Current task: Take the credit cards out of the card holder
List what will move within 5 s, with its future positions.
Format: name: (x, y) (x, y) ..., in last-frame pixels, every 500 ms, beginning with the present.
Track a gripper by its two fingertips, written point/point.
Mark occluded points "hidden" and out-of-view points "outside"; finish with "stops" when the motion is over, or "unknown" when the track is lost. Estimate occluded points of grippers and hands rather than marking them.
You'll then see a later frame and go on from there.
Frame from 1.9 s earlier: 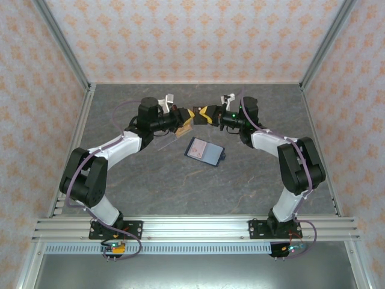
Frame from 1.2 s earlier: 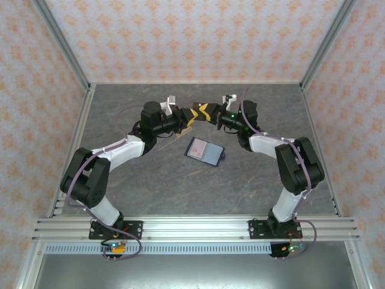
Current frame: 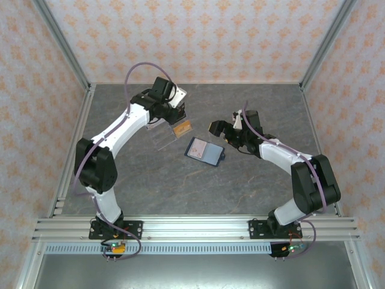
robot's left gripper: (176, 113)/(176, 113) (176, 115)/(176, 115) (175, 112)/(175, 112) (174, 113)/(174, 113) (172, 112)/(174, 115) (171, 107)/(174, 111) (164, 106)/(172, 110) (155, 131)/(171, 131) (153, 132)/(171, 130) (157, 135)/(177, 131) (179, 145)/(193, 142)
robot's right gripper: (210, 129)/(224, 137) (210, 128)/(223, 137) (208, 125)/(221, 133) (207, 122)/(220, 131) (207, 120)/(220, 130) (206, 121)/(219, 131) (201, 128)/(215, 136) (191, 148)/(202, 153) (194, 154)/(206, 156) (200, 148)/(209, 150) (203, 149)/(208, 152)

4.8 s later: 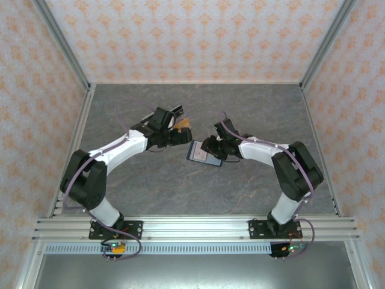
robot's left gripper: (170, 141)/(188, 137) (188, 145)/(197, 143) (192, 148)/(196, 147) (192, 148)/(194, 147) (193, 147)/(194, 147) (192, 146)/(193, 146) (192, 146)/(193, 146) (193, 147)/(194, 147) (196, 149)/(197, 149) stops

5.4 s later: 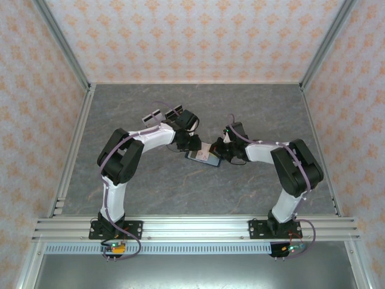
pink credit card: (203, 152) (208, 145) (200, 128) (198, 121) (198, 120) (175, 115) (160, 111) (154, 112) (153, 115) stops
robot's left gripper: (194, 149)/(198, 149) (188, 144)/(197, 142) (182, 133)/(191, 125) (192, 124)/(196, 119) (194, 122)/(194, 122) (176, 121)/(176, 121) (154, 110)/(154, 110) (152, 114)/(152, 114) (149, 112)/(149, 112) (152, 113)/(152, 113) (150, 116)/(151, 117)
robot's right gripper: (210, 151)/(210, 151) (215, 145)/(215, 145) (207, 128)/(207, 128) (204, 121)/(204, 121) (204, 121)/(204, 121) (210, 124)/(220, 132) (218, 130)/(234, 137) (218, 130)/(234, 137) (213, 129)/(228, 138) (209, 127)/(224, 137) (208, 126)/(222, 138)

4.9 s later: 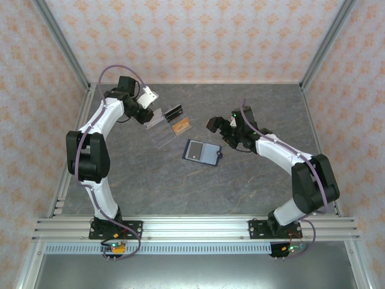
dark grey credit card: (196, 151) (196, 151) (196, 151) (197, 152) (201, 153) stops
blue card holder: (202, 153) (202, 153) (202, 153) (203, 154) (208, 154) stops
robot's left gripper: (151, 117)/(151, 117) (149, 114)/(152, 117) (140, 101)/(151, 104) (136, 118)/(152, 114) (155, 129)/(171, 124) (166, 142)/(182, 134) (181, 149)/(191, 144) (192, 153)/(197, 151) (197, 152)/(201, 150) (196, 154)/(200, 153) (198, 155)/(201, 153)
robot's right gripper: (208, 126)/(223, 137) (208, 127)/(222, 138) (194, 135)/(208, 141) (191, 151)/(205, 155) (200, 151)/(214, 154) (205, 151)/(214, 153) (208, 154)/(215, 155) stops

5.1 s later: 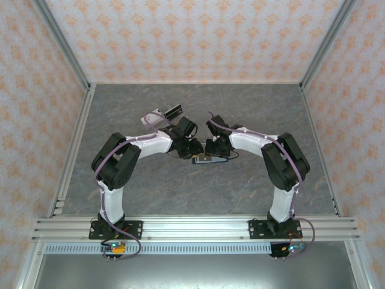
dark grey credit card: (204, 152) (204, 152) (205, 151) (205, 151) (205, 151) (205, 150) (199, 150) (192, 151) (197, 152) stops
blue card holder: (210, 153) (210, 153) (211, 152) (211, 152) (210, 152) (210, 151) (202, 152) (191, 153) stops
robot's left gripper: (198, 155)/(202, 153) (199, 153)/(201, 152) (200, 151)/(203, 150) (198, 151)/(201, 150) (197, 153)/(200, 151) (199, 154)/(202, 153) (194, 153)/(194, 153) (188, 152)/(193, 151) (194, 150)/(204, 146) (180, 148)/(189, 144) (186, 151)/(190, 149)
robot's right gripper: (209, 154)/(215, 154) (210, 153)/(214, 154) (210, 153)/(215, 154) (209, 154)/(214, 155) (211, 155)/(212, 155) (211, 155)/(212, 155) (209, 153)/(216, 155) (212, 147)/(220, 149) (215, 145)/(223, 147) (204, 143)/(209, 144) (201, 153)/(204, 153)

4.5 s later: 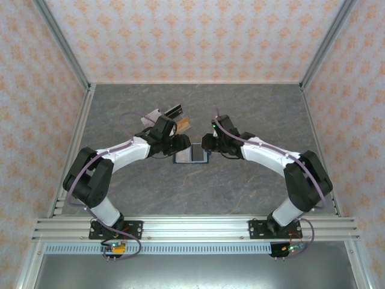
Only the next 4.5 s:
dark grey credit card: (197, 152) (197, 152) (197, 152) (197, 152) (197, 152) (197, 152) (197, 152) (194, 152) (185, 152) (184, 145)
blue card holder: (191, 153) (191, 153) (191, 153) (191, 153) (191, 153) (191, 153) (190, 153) (190, 154) (185, 156) (183, 156)
robot's left gripper: (180, 148)/(189, 144) (186, 151)/(190, 149) (188, 153)/(192, 151) (189, 153)/(193, 151) (190, 153)/(194, 151) (191, 153)/(194, 152) (191, 153)/(192, 152) (189, 153)/(189, 152) (182, 152)/(182, 152) (179, 143)/(179, 143)
robot's right gripper: (204, 143)/(209, 143) (201, 153)/(204, 153) (202, 154)/(206, 155) (202, 155)/(205, 155) (202, 155)/(204, 155) (202, 155)/(204, 155) (202, 155)/(204, 155) (203, 155)/(205, 155) (202, 154)/(205, 155) (195, 136)/(205, 139)

